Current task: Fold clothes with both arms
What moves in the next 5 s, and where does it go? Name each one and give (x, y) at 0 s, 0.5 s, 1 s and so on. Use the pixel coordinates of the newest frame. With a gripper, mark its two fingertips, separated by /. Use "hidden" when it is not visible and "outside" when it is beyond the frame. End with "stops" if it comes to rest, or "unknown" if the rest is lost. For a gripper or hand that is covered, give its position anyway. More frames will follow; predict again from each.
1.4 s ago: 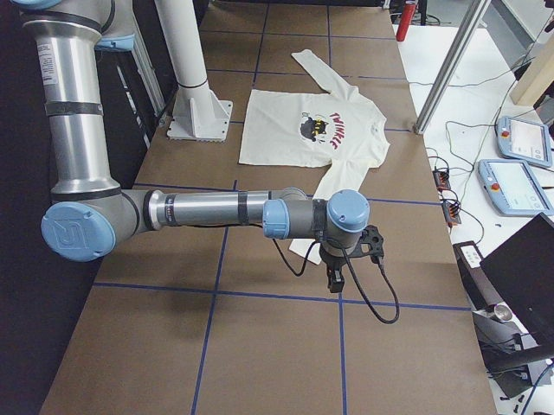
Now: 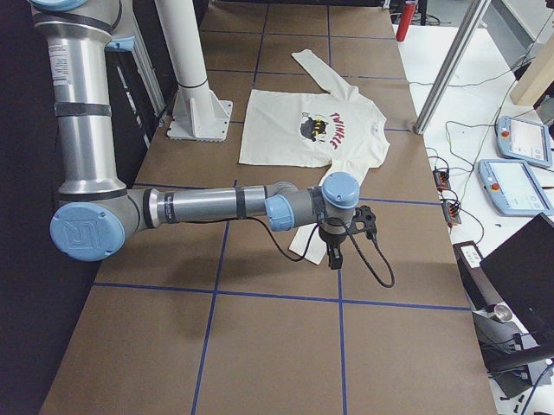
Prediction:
robot's right gripper: (325, 238)/(331, 264) (313, 235)/(317, 259) (307, 243)/(310, 266) (305, 244)/(308, 267) (304, 245)/(307, 265) (305, 253)/(305, 255) (312, 236)/(312, 237) (341, 177)/(341, 177) (367, 104)/(367, 104) (349, 64)/(349, 64) (331, 76)/(332, 76)

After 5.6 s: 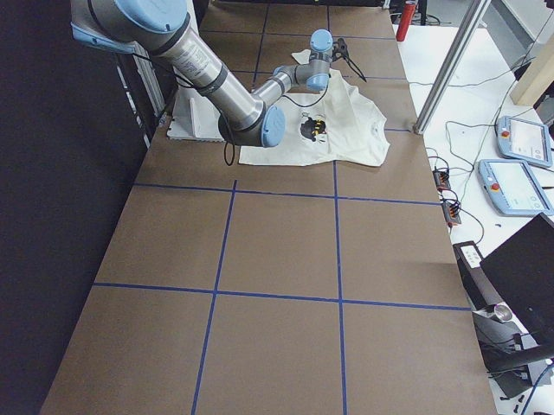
robot's left gripper: (320, 2)/(316, 7) (320, 2)/(317, 7) (320, 2)/(317, 7) (324, 2)/(322, 7) (322, 17)/(324, 23) (304, 35)/(308, 42) (299, 46)/(304, 54) (300, 47)/(304, 55) (301, 49)/(304, 55) (302, 52)/(303, 55) (303, 53)/(304, 53)
robot's right gripper: (324, 70)/(324, 71) (322, 69)/(322, 69) (319, 67)/(321, 74) (319, 61)/(323, 79) (339, 80)/(340, 96) (355, 131)/(360, 148) (355, 151)/(361, 169) stops

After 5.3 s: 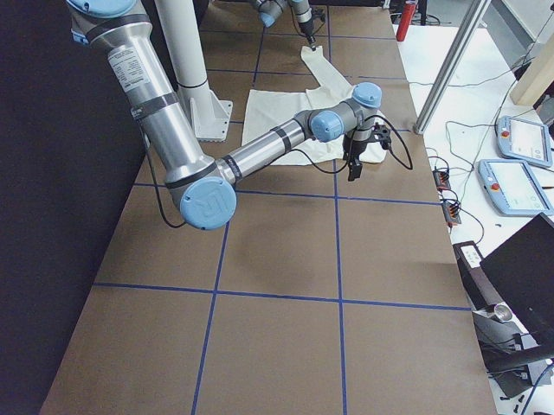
robot's left gripper: (313, 51)/(314, 52) (341, 49)/(341, 49) (351, 49)/(351, 49) (348, 78)/(348, 78) (340, 124)/(341, 125) (330, 132)/(336, 137) (329, 116)/(333, 123) (311, 73)/(309, 81) (304, 60)/(302, 69) stops
robot's right gripper: (346, 161)/(351, 180) (328, 181)/(332, 201) (323, 191)/(327, 212) (325, 192)/(327, 213) (328, 190)/(330, 211) (330, 182)/(332, 203) (323, 164)/(323, 184) (286, 145)/(282, 163) (256, 146)/(250, 163) (250, 149)/(245, 165) (250, 154)/(244, 169)

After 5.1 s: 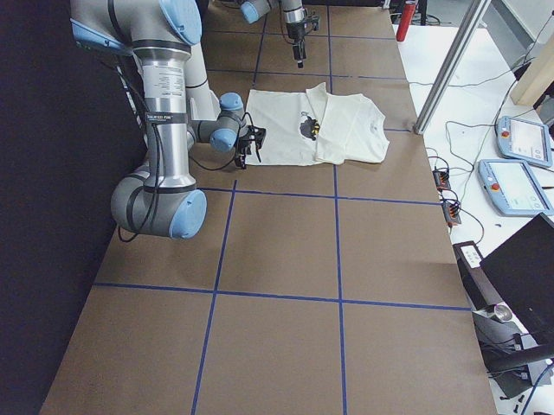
white long-sleeved printed shirt: (314, 127) (315, 127) (315, 127) (315, 127) (315, 127) (316, 126) (316, 126) (316, 126) (316, 126) (311, 125) (302, 122)
robot's left gripper: (304, 60)/(301, 69) (304, 60)/(302, 69) (301, 63)/(298, 72) (281, 69)/(283, 76) (257, 83)/(260, 90) (255, 88)/(258, 95) (255, 89)/(258, 95) (254, 90)/(256, 96) (255, 93)/(255, 94) (255, 89)/(255, 89) (242, 75)/(242, 75)
robot's right gripper: (249, 154)/(244, 168) (248, 161)/(248, 163) (249, 156)/(249, 156) (251, 151)/(251, 151) (252, 148)/(252, 149) (253, 147)/(253, 147) (253, 147)/(253, 148) (253, 146)/(253, 147) (254, 147)/(254, 147) (254, 145)/(254, 146) (239, 136)/(239, 136)

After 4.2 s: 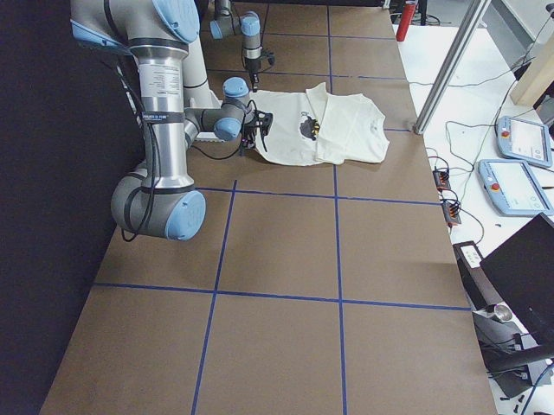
white long-sleeved printed shirt: (316, 126) (307, 124) (298, 121) (298, 120) (306, 120) (314, 119) (317, 120) (318, 122) stops
robot's left gripper: (255, 93)/(255, 93) (251, 83)/(251, 83) (234, 70)/(234, 70) (237, 67)/(237, 67) (271, 65)/(271, 65) (302, 61)/(302, 61) (323, 73)/(323, 74) (332, 80)/(332, 80) (334, 83)/(334, 83) (333, 79)/(335, 85) (334, 73)/(337, 82)
robot's right gripper: (254, 147)/(254, 147) (250, 142)/(250, 142) (229, 134)/(229, 134) (239, 125)/(239, 125) (282, 126)/(282, 126) (322, 133)/(321, 133) (350, 141)/(350, 141) (355, 143)/(355, 143) (355, 143)/(355, 143) (354, 137)/(353, 148) (339, 135)/(338, 154)

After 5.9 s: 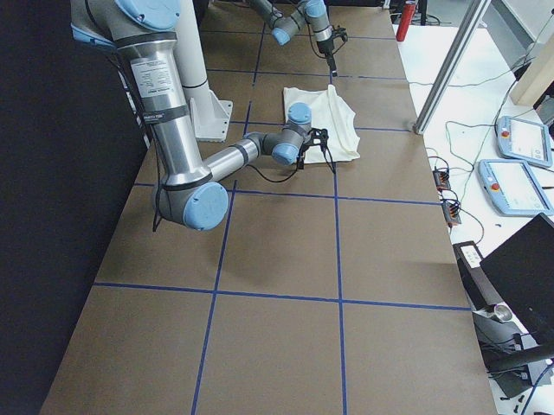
white long-sleeved printed shirt: (320, 124) (318, 125) (316, 126) (309, 130) (290, 139) (282, 141) stops
robot's left gripper: (332, 69)/(335, 77) (331, 69)/(334, 77) (327, 72)/(331, 79) (318, 79)/(323, 86) (313, 85)/(316, 92) (306, 89)/(308, 95) (290, 91)/(292, 97) (272, 99)/(277, 106) (276, 100)/(280, 107) (278, 105)/(281, 109) (289, 102)/(290, 102)
robot's right gripper: (302, 149)/(301, 167) (300, 156)/(300, 161) (296, 154)/(296, 154) (277, 153)/(277, 153) (236, 151)/(236, 151) (232, 143)/(230, 150) (259, 125)/(255, 145) (271, 123)/(267, 142) stops

